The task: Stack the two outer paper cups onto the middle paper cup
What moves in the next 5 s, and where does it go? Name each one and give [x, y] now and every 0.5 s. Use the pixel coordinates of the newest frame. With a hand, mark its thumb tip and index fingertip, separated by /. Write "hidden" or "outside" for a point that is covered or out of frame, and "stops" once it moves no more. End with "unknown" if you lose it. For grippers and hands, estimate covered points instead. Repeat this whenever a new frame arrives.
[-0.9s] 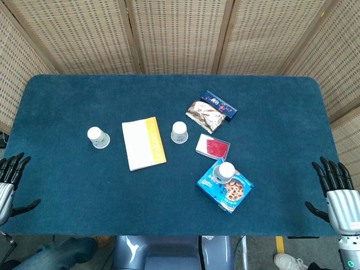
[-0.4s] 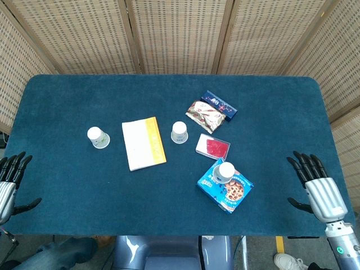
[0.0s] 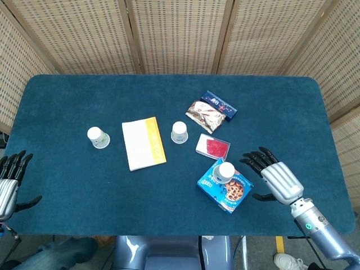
white paper cup: [224, 173] [224, 173] [223, 173] [220, 166] [205, 148] [188, 131] [181, 126] [180, 126] [179, 130] stops
left robot hand: [42, 197]/[33, 154] [43, 196]/[34, 154] [43, 196]/[35, 154] [43, 196]/[34, 154] [43, 193]/[34, 152] [42, 190]/[32, 149] [39, 189]/[29, 148] [39, 188]/[27, 147] [40, 186]/[30, 146] [44, 176]/[38, 135] [67, 157]/[72, 118]
right robot hand: [253, 195]/[240, 160] [232, 188]/[219, 159] [227, 183]/[218, 161] [221, 173]/[215, 156] [205, 154]/[200, 137] [187, 136]/[182, 120] [178, 131]/[173, 115] [178, 130]/[170, 106] [196, 135]/[181, 98] [244, 146]/[232, 109] [281, 184]/[276, 147]

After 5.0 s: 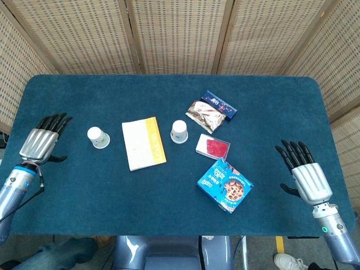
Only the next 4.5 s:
white paper cup: [98, 138] [98, 138] [98, 138] [98, 134] [129, 116] [164, 116] [178, 120] [180, 125] [179, 129] [179, 129]
left robot hand: [67, 157]/[72, 118] [86, 151]/[95, 121] [94, 147]/[100, 125] [96, 139]/[99, 122] [125, 123]/[130, 105] [161, 122]/[168, 105] [175, 125]/[183, 109] [178, 129]/[187, 108] [169, 133]/[184, 96] [128, 137]/[134, 96]
right robot hand: [281, 184]/[276, 147] [285, 186]/[282, 148] [288, 186]/[284, 148] [289, 185]/[287, 146] [292, 184]/[291, 145] [296, 183]/[298, 144] [299, 182]/[302, 143] stops

